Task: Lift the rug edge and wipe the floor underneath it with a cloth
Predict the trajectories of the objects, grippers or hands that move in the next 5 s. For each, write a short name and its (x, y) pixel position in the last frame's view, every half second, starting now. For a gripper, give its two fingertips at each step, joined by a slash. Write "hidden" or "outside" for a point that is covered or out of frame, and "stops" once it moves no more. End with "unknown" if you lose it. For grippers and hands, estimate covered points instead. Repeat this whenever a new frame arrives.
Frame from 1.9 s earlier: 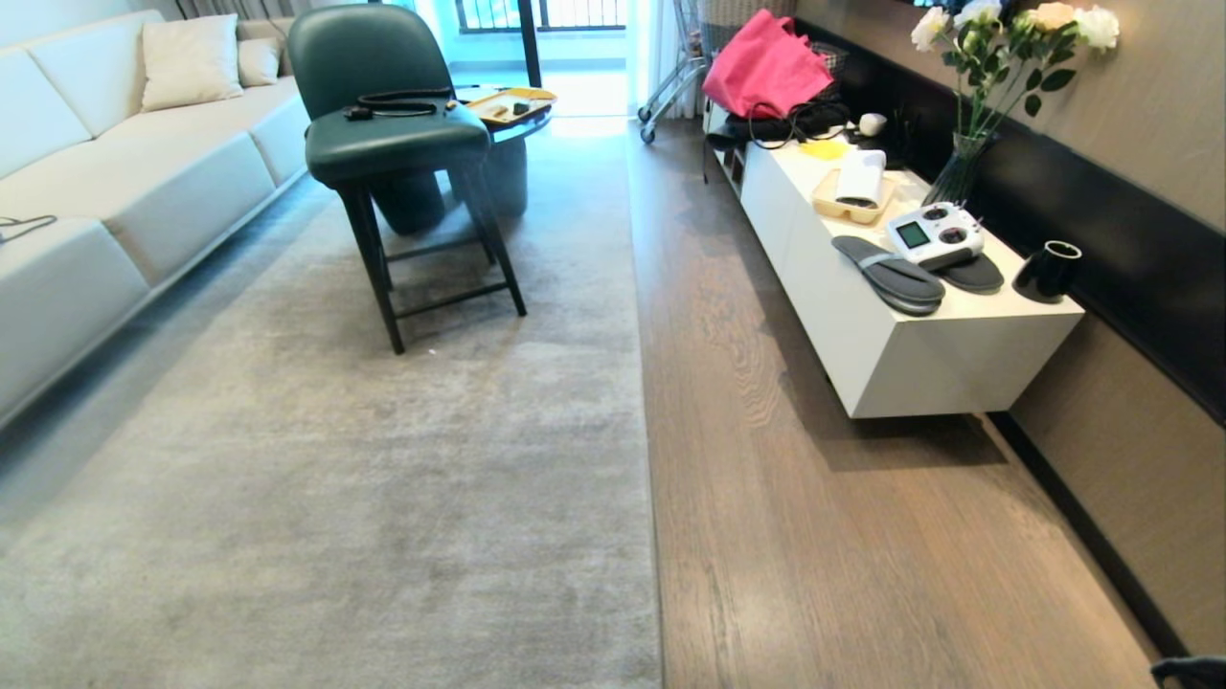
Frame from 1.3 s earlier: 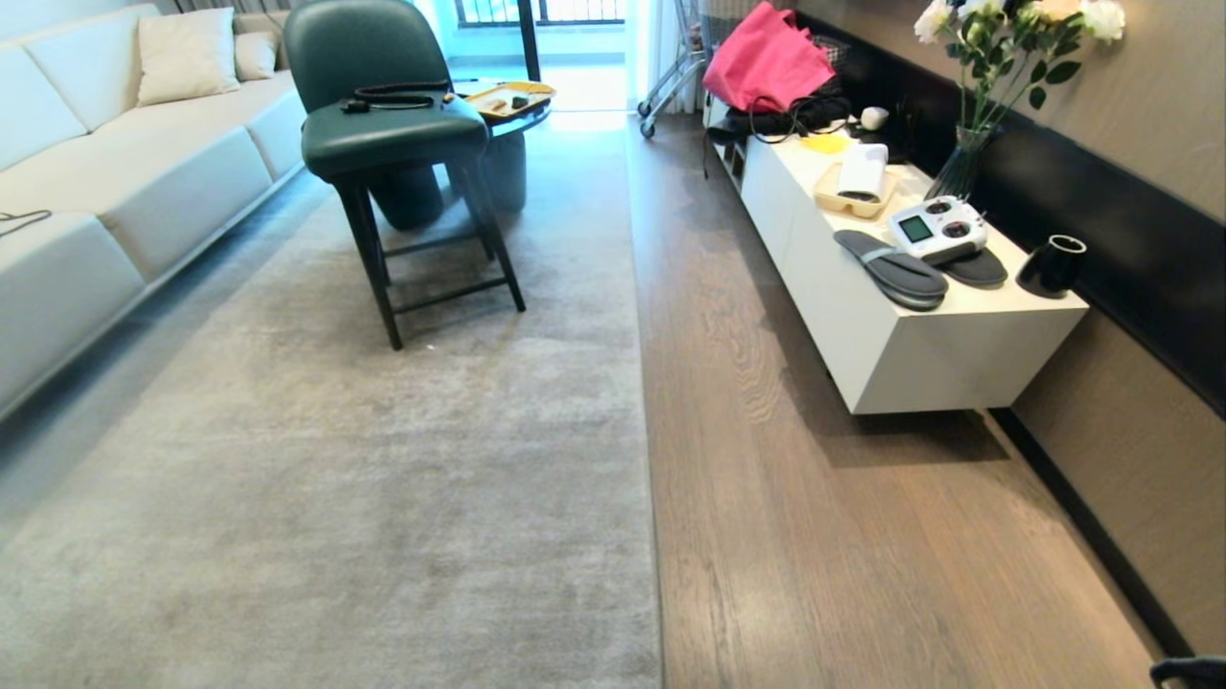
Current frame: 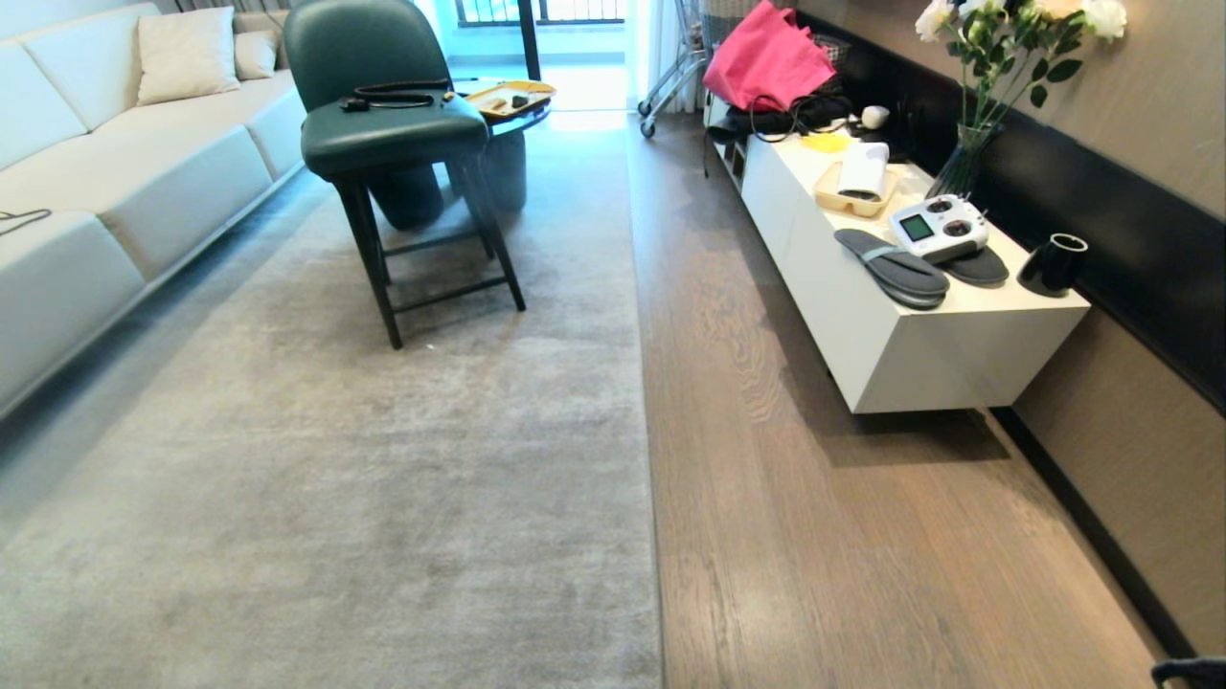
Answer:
orange cloth: hidden hidden hidden hidden hidden hidden (1214, 674) (1147, 633) (1054, 578) (966, 528) (948, 548)
robot's right gripper: outside outside outside outside outside outside outside (1215, 633)/outside (1051, 498)/(1068, 494) (968, 475)/(982, 474) (933, 489)/(946, 489)

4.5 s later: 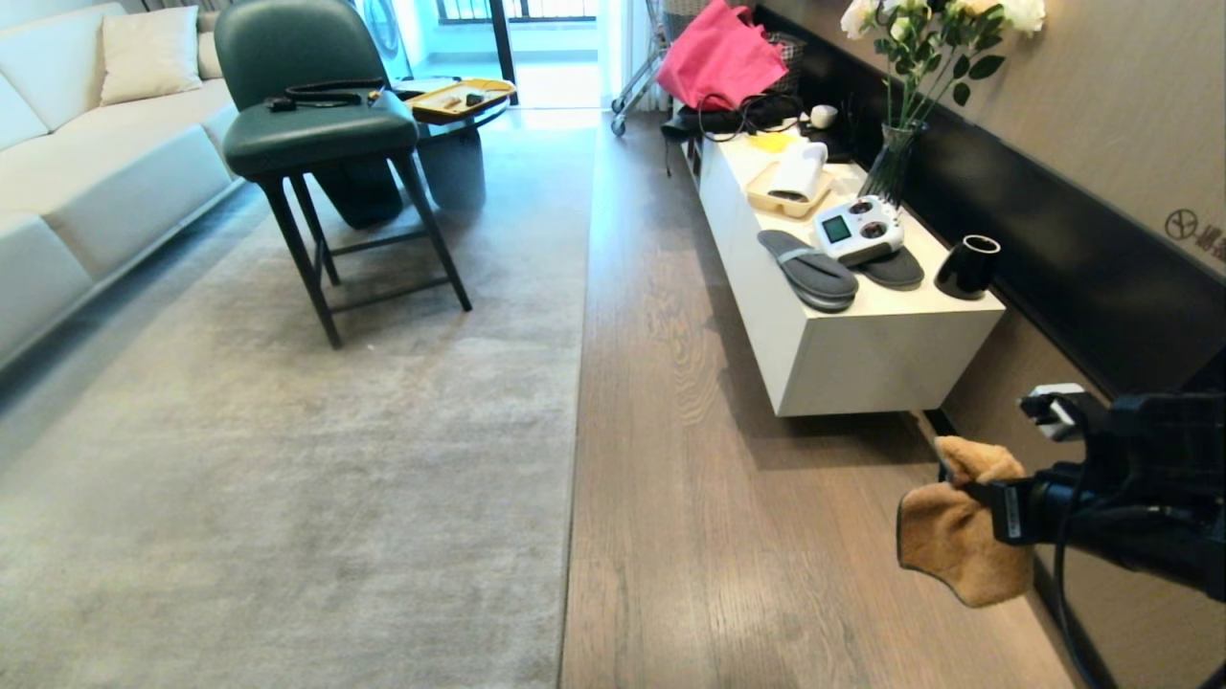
orange cloth: (967, 526) (949, 547) (931, 568) (933, 587) (950, 604) (954, 607) (892, 624) (872, 630) stops
robot's right gripper: (970, 473)/(984, 472) (935, 488)/(948, 487) (915, 526)/(927, 525) (923, 536)/(935, 536) (939, 558)/(951, 556) (946, 562)/(958, 559) (930, 565)/(974, 555) (925, 561)/(986, 547) (929, 551)/(1000, 533) (957, 568)/(1033, 546) (1027, 563)/(1041, 559)

